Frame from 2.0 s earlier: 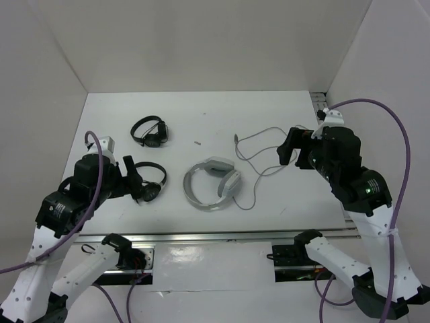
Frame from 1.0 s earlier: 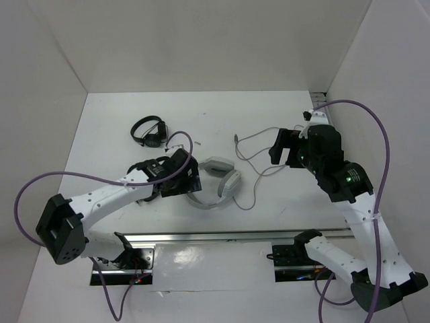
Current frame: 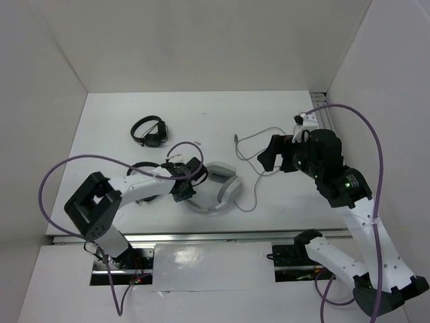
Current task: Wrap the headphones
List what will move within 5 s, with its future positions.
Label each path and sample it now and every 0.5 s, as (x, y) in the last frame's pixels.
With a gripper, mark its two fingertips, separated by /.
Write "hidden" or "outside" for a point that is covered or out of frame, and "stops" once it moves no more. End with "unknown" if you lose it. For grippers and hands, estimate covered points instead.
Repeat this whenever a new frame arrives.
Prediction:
white wired headphones: (214, 187) (170, 146) (166, 153) (169, 147) (167, 142) (169, 151) (170, 153) (175, 146) (190, 137) (186, 130) (187, 141)
robot's left gripper: (185, 197)/(185, 197) (132, 154)/(132, 154) (125, 150)/(125, 150) (129, 146)/(129, 146) (124, 141)/(124, 141) (124, 142)/(124, 142) (139, 149)/(139, 149) (141, 145)/(141, 145) (166, 154)/(166, 154) (166, 150)/(166, 150) (160, 157)/(160, 157)
robot's right gripper: (258, 157)/(281, 154) (251, 173)/(263, 159) (218, 175)/(225, 159) (205, 179)/(212, 161) (202, 173)/(203, 172) (216, 170)/(216, 170) (237, 164)/(237, 164) (233, 178)/(233, 178) (209, 185)/(209, 185) (183, 193)/(183, 193) (179, 199)/(179, 199)

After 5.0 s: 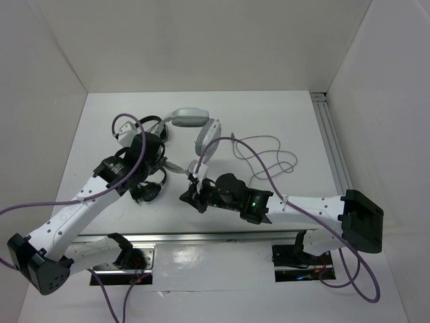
white wired headphones: (187, 140) (191, 153) (204, 169) (216, 178) (225, 185) (223, 193) (209, 195) (209, 180) (198, 172) (211, 111) (183, 92)
robot's left gripper: (161, 157)/(161, 157) (161, 166)/(161, 166) (170, 173)/(170, 173) (185, 177)/(185, 177) (197, 182)/(197, 182) (195, 186)/(195, 186) (183, 182)/(183, 182) (180, 170)/(180, 170) (166, 157)/(166, 157) (172, 104)/(172, 104) (148, 96)/(148, 96)
robot's right gripper: (179, 198)/(179, 198) (175, 205)/(175, 204) (179, 176)/(180, 173) (206, 151)/(206, 151) (205, 153)/(205, 153) (209, 149)/(209, 149) (209, 149)/(209, 149) (209, 135)/(209, 135) (193, 143)/(193, 143) (187, 177)/(187, 177) (194, 201)/(194, 201)

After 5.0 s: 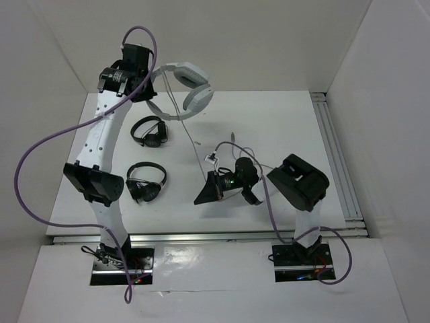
white wired headphones: (181, 92) (185, 126) (190, 153) (212, 166) (210, 171) (207, 152) (193, 122) (187, 129) (190, 156) (198, 163) (205, 165)
robot's left gripper: (148, 96)/(148, 96) (151, 129)/(151, 129) (161, 146)/(161, 146) (187, 162)/(187, 162) (177, 153)/(177, 153) (170, 133)/(170, 133) (146, 110)/(146, 110) (151, 123)/(151, 123) (159, 153)/(159, 153) (173, 154)/(173, 154) (174, 159)/(174, 159)
robot's right gripper: (193, 203)/(193, 203) (178, 186)/(178, 186) (206, 142)/(206, 142) (233, 125)/(233, 125) (205, 131)/(205, 131) (186, 147)/(187, 144) (181, 175)/(181, 175) (178, 199)/(178, 199) (205, 165)/(205, 165) (219, 141)/(219, 140) (217, 143)/(218, 142)

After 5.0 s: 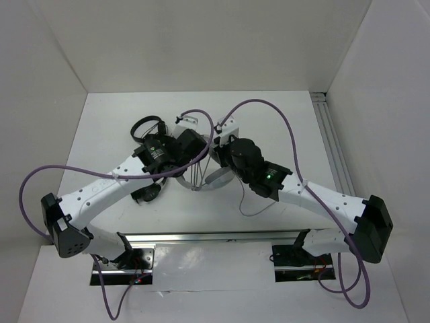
white wired headphones: (205, 164) (208, 189) (211, 185) (210, 179) (212, 168) (194, 136) (191, 139) (195, 156) (201, 162) (200, 173) (205, 172)
robot's left gripper: (174, 159)/(174, 159) (178, 173)/(178, 173) (179, 172)/(179, 172) (177, 160)/(177, 160) (185, 147)/(185, 147) (147, 120)/(147, 120) (156, 134)/(156, 134) (157, 155)/(157, 155) (168, 157)/(168, 157) (166, 167)/(166, 167) (172, 166)/(172, 166)
robot's right gripper: (216, 143)/(218, 143) (226, 126)/(230, 125) (232, 125)/(232, 125) (204, 135)/(204, 135) (181, 166)/(182, 164) (183, 191)/(183, 191) (166, 213)/(166, 213) (184, 190)/(184, 190) (199, 156)/(199, 156) (210, 131)/(212, 129) (218, 119)/(218, 119)

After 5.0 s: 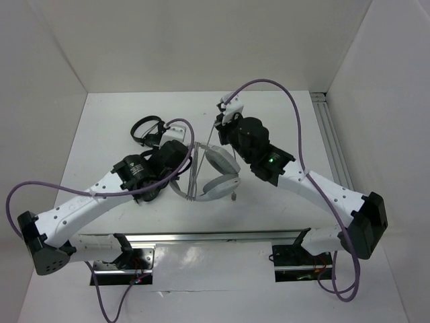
white wired headphones: (206, 172) (201, 175) (201, 166) (209, 134) (190, 115) (186, 128) (187, 170) (199, 197) (201, 208) (201, 213) (199, 212)
robot's left gripper: (170, 167)/(170, 167) (172, 165)/(172, 165) (170, 156)/(170, 156) (171, 120)/(171, 120) (153, 111)/(153, 111) (151, 124)/(151, 124) (159, 164)/(159, 164) (176, 177)/(176, 177) (184, 187)/(184, 187) (185, 190)/(185, 190) (180, 188)/(180, 188)
robot's right gripper: (217, 119)/(217, 119) (205, 131)/(205, 131) (188, 144)/(190, 139) (175, 162)/(175, 161) (183, 184)/(183, 183) (168, 207)/(168, 206) (180, 197)/(180, 196) (201, 194)/(202, 192) (210, 191)/(210, 189) (212, 191)/(213, 189) (211, 193)/(215, 183)

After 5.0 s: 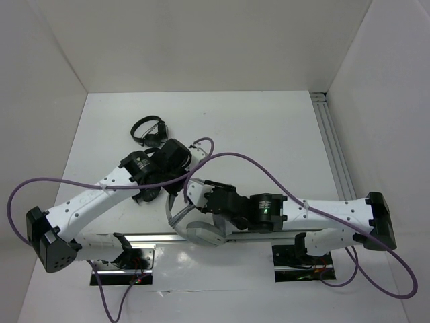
white wired headphones: (199, 212) (195, 209) (193, 203) (198, 191) (159, 168) (117, 144) (101, 140) (102, 142) stops
robot's left gripper: (180, 188)/(180, 188) (176, 183)/(176, 183) (176, 180)/(176, 180) (178, 172)/(178, 172) (142, 155)/(142, 155) (95, 156)/(95, 156) (77, 160)/(77, 160) (83, 164)/(84, 163) (79, 164)/(90, 146) (95, 154)/(111, 137) (106, 187)/(130, 185)
robot's right gripper: (211, 193)/(215, 183) (206, 194)/(218, 169) (208, 198)/(220, 170) (214, 180)/(235, 157) (211, 181)/(233, 162) (198, 198)/(216, 176) (191, 212)/(205, 189) (190, 214)/(205, 191) (189, 216)/(203, 193) (188, 193)/(208, 173) (247, 174)/(270, 161)

